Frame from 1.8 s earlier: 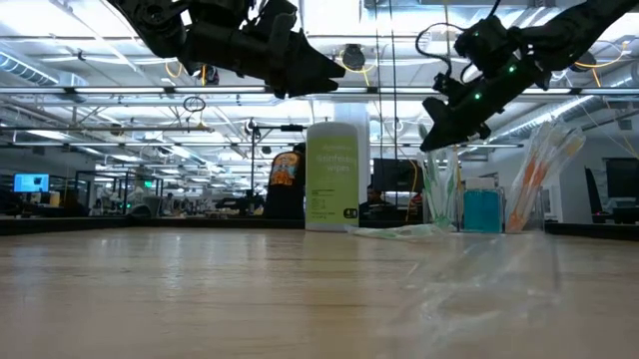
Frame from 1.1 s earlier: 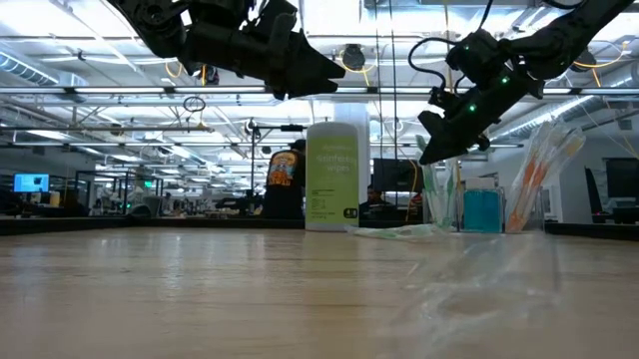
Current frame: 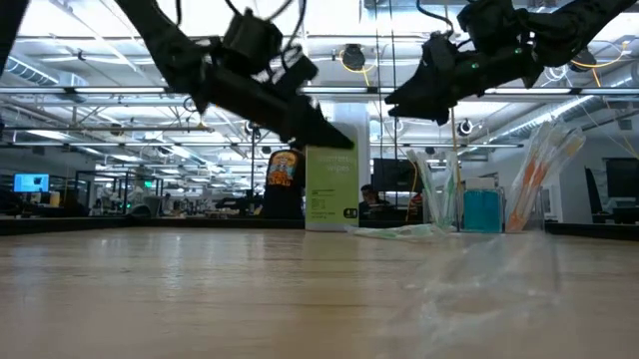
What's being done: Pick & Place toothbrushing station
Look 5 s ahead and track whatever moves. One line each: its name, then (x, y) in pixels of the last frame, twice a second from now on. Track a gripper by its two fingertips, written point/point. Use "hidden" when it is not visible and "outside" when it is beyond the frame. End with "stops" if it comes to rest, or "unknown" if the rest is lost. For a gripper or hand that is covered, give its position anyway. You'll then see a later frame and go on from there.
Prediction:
wrapped green toothbrush: (397, 232) (397, 232) (389, 233) (374, 235) (371, 236) (367, 237) (363, 237) (360, 238) (357, 238) (357, 238) (359, 222)
robot's left gripper: (344, 143)/(351, 143) (385, 210)/(388, 211) (365, 236)/(366, 236) (344, 226)/(337, 204) (340, 231)/(331, 231) (321, 246)/(308, 242) (330, 236)/(316, 234) (332, 236)/(314, 234) (332, 207)/(317, 203) (321, 233)/(308, 235) (312, 246)/(304, 249)
robot's right gripper: (387, 100)/(391, 111) (389, 105)/(391, 117) (390, 106)/(392, 118) (391, 108)/(393, 119) (392, 110)/(393, 121) (393, 111)/(394, 122) (394, 114)/(395, 124) (395, 116)/(396, 125) (396, 119)/(397, 127) (403, 75)/(403, 86) (402, 65)/(402, 77)

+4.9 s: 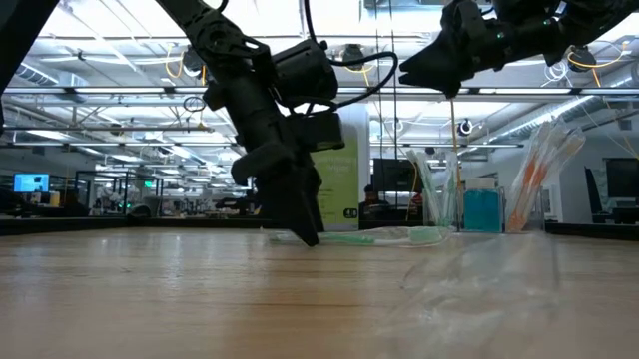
wrapped green toothbrush: (357, 238) (364, 158) (362, 83) (335, 43) (339, 50) (344, 57) (345, 58) (345, 59) (361, 77) (387, 101) (434, 135)
robot's left gripper: (314, 245)/(304, 249) (307, 239)/(306, 239) (335, 102)/(335, 101) (328, 68)/(328, 67) (329, 76)/(329, 75) (335, 82)/(335, 81) (335, 83)/(335, 82) (335, 84)/(335, 83) (337, 89)/(340, 81) (342, 91)/(346, 79) (340, 99)/(344, 88)
robot's right gripper: (403, 67)/(402, 79) (400, 49)/(400, 62) (410, 65)/(415, 73) (373, 62)/(375, 71) (355, 26)/(357, 44) (345, 21)/(346, 38) (344, 32)/(344, 39) (344, 36)/(344, 37) (344, 48)/(344, 49) (382, 80)/(382, 80) (423, 117)/(423, 117)

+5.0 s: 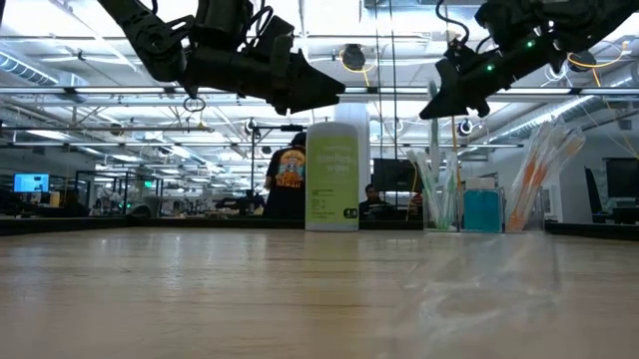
wrapped green toothbrush: (434, 135) (439, 151) (444, 168) (446, 178) (438, 182) stops
robot's left gripper: (340, 99)/(344, 88) (340, 99)/(344, 88) (340, 99)/(345, 88) (340, 99)/(345, 88) (339, 101)/(344, 91) (339, 103)/(344, 92) (258, 61)/(261, 46) (178, 85)/(180, 73) (159, 98)/(161, 84) (160, 99)/(159, 83) (164, 112)/(163, 96)
robot's right gripper: (423, 117)/(423, 117) (429, 140)/(430, 140) (433, 161)/(434, 161) (435, 165)/(436, 165) (428, 158)/(437, 162) (411, 114)/(422, 122) (433, 85)/(440, 97) (489, 56)/(492, 70) (495, 67)/(497, 82) (496, 58)/(487, 78) (511, 42)/(492, 67)

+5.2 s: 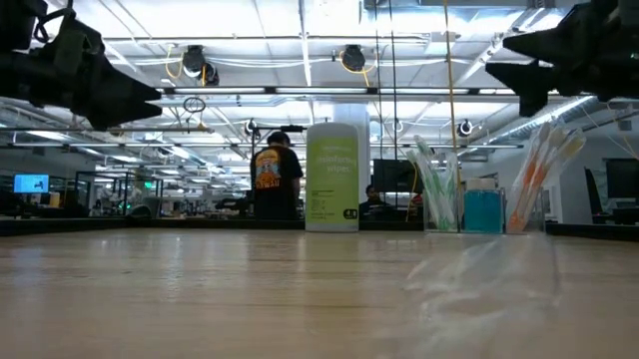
robot's right gripper: (504, 58)/(489, 81) (508, 90)/(492, 105) (508, 97)/(493, 113) stops

